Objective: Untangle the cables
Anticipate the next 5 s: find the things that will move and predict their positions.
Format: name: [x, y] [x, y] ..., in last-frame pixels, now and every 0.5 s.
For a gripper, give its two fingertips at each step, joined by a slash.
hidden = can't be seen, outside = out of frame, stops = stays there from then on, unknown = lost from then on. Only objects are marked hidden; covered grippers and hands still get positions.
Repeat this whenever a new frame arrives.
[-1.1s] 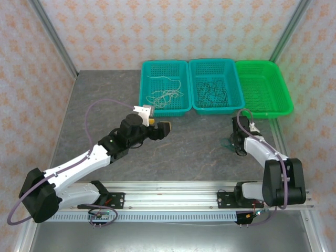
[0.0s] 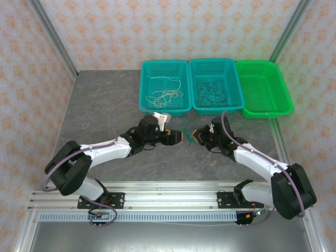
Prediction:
thin green cable: [189, 135] [196, 136] [224, 140] hidden hidden hidden [259, 100] [259, 100] [259, 100] hidden hidden
thin green cable: [187, 134] [174, 131] [153, 129] [156, 131] [159, 132] [163, 132] [172, 127] [174, 124] [171, 118] hidden hidden
robot's left gripper: [172, 133]/[182, 135] [172, 134]/[172, 134] [143, 132]/[143, 132] [155, 138]/[155, 138] [157, 134]/[157, 134] [154, 134]/[154, 134] [163, 127]/[163, 127] [169, 128]/[169, 128] [161, 123]/[172, 127] [145, 124]/[160, 130] [124, 125]/[143, 127]
robot's right gripper: [194, 135]/[194, 135] [193, 132]/[193, 132] [229, 133]/[229, 133] [212, 129]/[212, 129] [261, 92]/[261, 92] [256, 82]/[262, 96] [202, 104]/[211, 107] [176, 127]/[178, 127] [192, 109]/[192, 109] [255, 92]/[255, 93] [255, 86]/[259, 98]

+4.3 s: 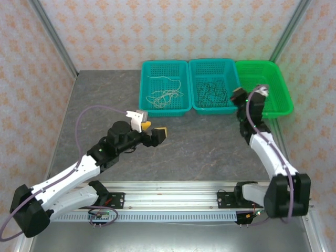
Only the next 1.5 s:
robot's left gripper: [151, 123]/[166, 129] [134, 125]/[151, 129] [106, 126]/[128, 125] [98, 121]/[117, 118]
robot's right gripper: [237, 90]/[238, 90] [258, 81]/[262, 93] [243, 113]/[253, 122] [237, 120]/[252, 127]

